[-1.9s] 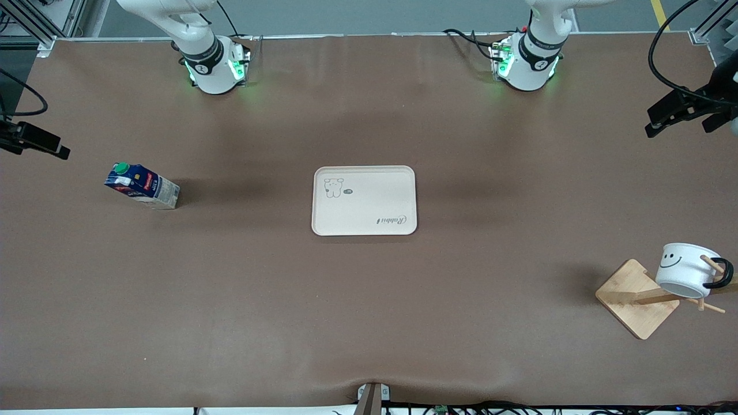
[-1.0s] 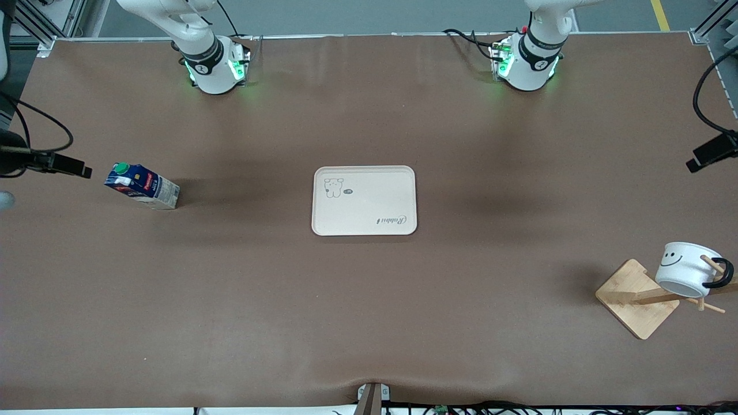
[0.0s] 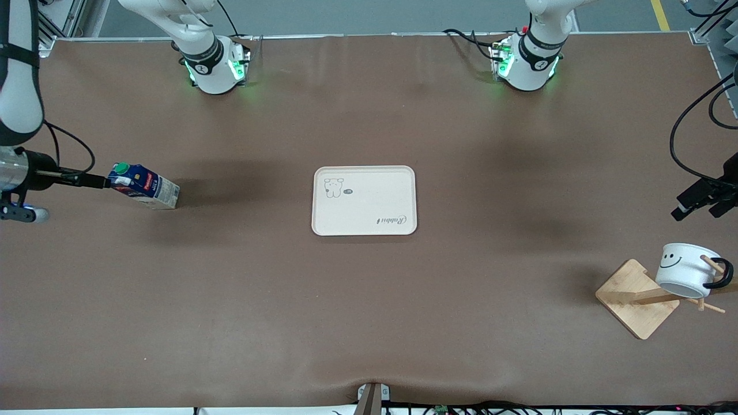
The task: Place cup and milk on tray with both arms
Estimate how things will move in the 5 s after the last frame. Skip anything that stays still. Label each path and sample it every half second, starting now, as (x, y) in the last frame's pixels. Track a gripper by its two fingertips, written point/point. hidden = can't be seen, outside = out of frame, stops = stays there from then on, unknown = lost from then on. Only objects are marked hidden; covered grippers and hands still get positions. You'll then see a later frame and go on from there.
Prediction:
blue milk carton: (144, 186) (144, 186) (142, 186) (141, 186) (141, 186) (141, 186) (125, 189) (97, 196) (67, 204) (85, 205) (113, 201)
white smiley mug: (691, 270) (691, 270) (691, 270) (687, 273) (681, 272) (645, 256) (590, 239) (527, 214) (463, 187) hidden hidden
robot's left gripper: (677, 218)/(712, 215) (667, 235)/(698, 236) (665, 248)/(689, 250) (662, 256)/(666, 256) (654, 254)/(658, 255) (618, 239)/(622, 239) (565, 223)/(568, 223) (490, 201)/(494, 200) (445, 171)/(448, 170) (388, 154)/(391, 153) (381, 159)/(384, 158)
robot's right gripper: (70, 175)/(104, 182) (95, 174)/(127, 178) (95, 172)/(126, 175) (102, 169)/(132, 171) (106, 168)/(133, 171) (111, 169)/(130, 171) (96, 171)/(115, 173) (47, 175)/(70, 177) (23, 184)/(48, 187) (41, 190)/(67, 191) (74, 187)/(100, 187)

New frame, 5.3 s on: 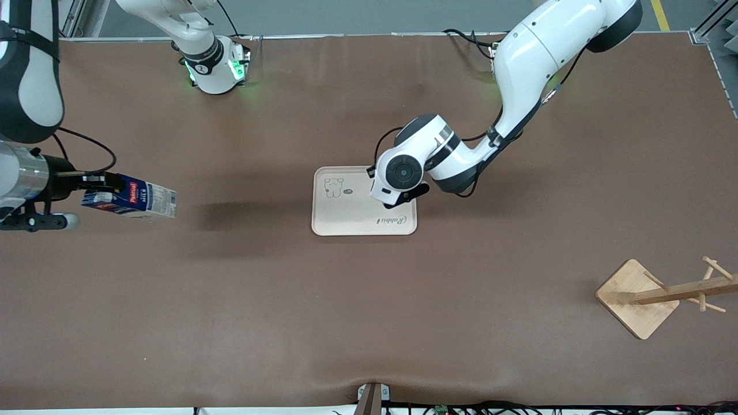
blue milk carton: (130, 197) (178, 194) (220, 186) (266, 184) (309, 188) (336, 191) stops
robot's left gripper: (385, 162)/(388, 161) (385, 162)/(388, 161) (381, 165)/(384, 164) (371, 169)/(388, 161) (392, 197)/(424, 183) (475, 211)/(514, 198) (558, 191)/(606, 181) (634, 158)/(687, 151) (665, 143)/(718, 133) stops
robot's right gripper: (96, 183)/(121, 183) (147, 178)/(171, 181) (195, 169)/(219, 173) (241, 167)/(264, 171) (288, 170)/(310, 175) (321, 180)/(342, 183) (321, 179)/(342, 182) (313, 178)/(346, 182) (313, 183)/(347, 187) (279, 180)/(315, 188) (219, 187)/(256, 201)

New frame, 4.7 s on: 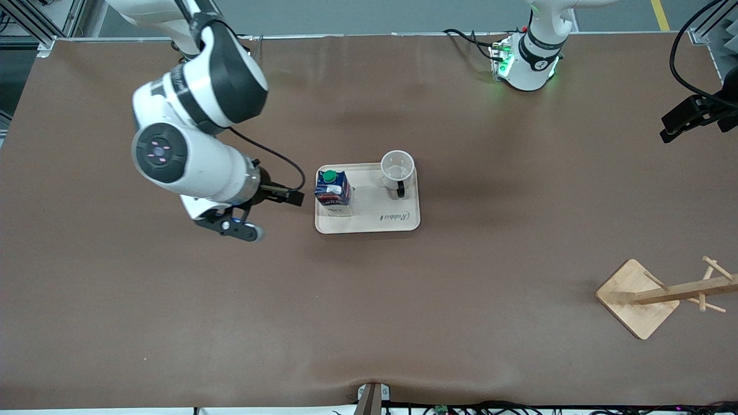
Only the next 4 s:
robot's left gripper: (665, 138)/(718, 128) (665, 141)/(718, 132) (663, 141)/(716, 132) (661, 141)/(713, 133) (661, 140)/(713, 132) (662, 139)/(715, 131) (657, 138)/(709, 131) (633, 135)/(683, 127) (629, 134)/(679, 127)
robot's right gripper: (259, 188)/(296, 198) (192, 189)/(229, 206) (129, 185)/(162, 208) (25, 173)/(58, 192) (25, 129)/(67, 142) (8, 130)/(54, 138) (21, 126)/(67, 132) (11, 127)/(61, 129) (10, 126)/(60, 128)

